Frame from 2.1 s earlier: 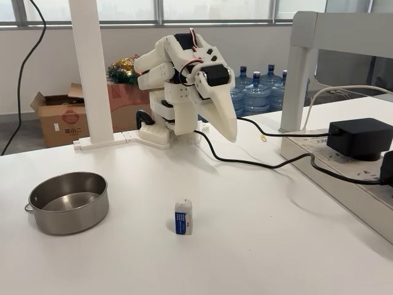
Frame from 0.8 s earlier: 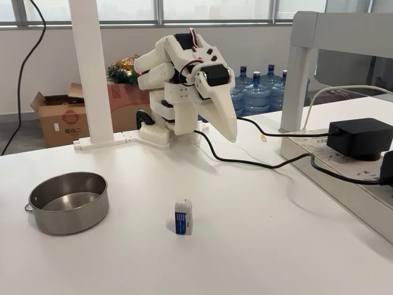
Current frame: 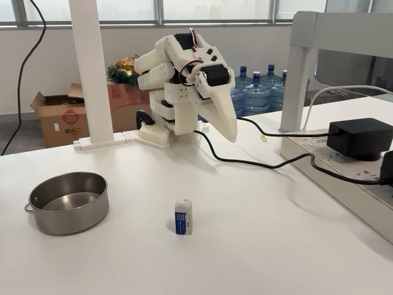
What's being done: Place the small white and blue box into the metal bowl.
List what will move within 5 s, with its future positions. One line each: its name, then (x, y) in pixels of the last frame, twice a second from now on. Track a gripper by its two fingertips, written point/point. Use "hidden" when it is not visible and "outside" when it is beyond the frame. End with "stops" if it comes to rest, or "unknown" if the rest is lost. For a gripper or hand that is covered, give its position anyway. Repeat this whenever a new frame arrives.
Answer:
gripper: (234, 143)/(234, 142) (234, 143)/(234, 142) (234, 143)/(234, 142) (234, 143)/(234, 142) (233, 143)/(234, 142) (237, 128)/(237, 127) (207, 137)/(207, 137) (202, 162)/(202, 162) (195, 168)/(171, 169) (190, 188)/(165, 189) (195, 189)/(168, 191)

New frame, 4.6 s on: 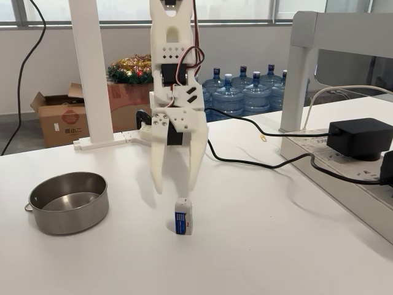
small white and blue box: (184, 217) (184, 217) (184, 217) (184, 217) (184, 217) (184, 217) (183, 217) (180, 217) (180, 216) (183, 216) (165, 206)
gripper: (191, 191)/(165, 192) (194, 192)/(168, 194) (195, 200)/(169, 202) (196, 202)/(169, 204) (204, 207)/(177, 209) (201, 211)/(174, 213) (196, 217)/(168, 219) (197, 222)/(169, 224) (191, 224)/(163, 226) (194, 224)/(180, 225) (190, 223)/(177, 224)

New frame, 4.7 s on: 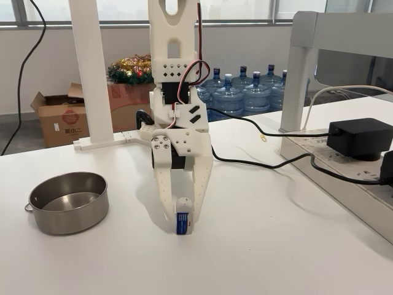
small white and blue box: (184, 216) (152, 198) (120, 180) (87, 162) (84, 176) (67, 200) (71, 200) stops
gripper: (194, 224)/(180, 224) (183, 208)/(169, 209) (132, 179)/(119, 177) (88, 161)/(77, 159) (80, 160)/(66, 157) (88, 156)/(70, 152) (164, 140)/(163, 140) (261, 126)/(260, 126) (257, 124)/(257, 123) (234, 141)/(234, 141) (233, 142)/(233, 142)

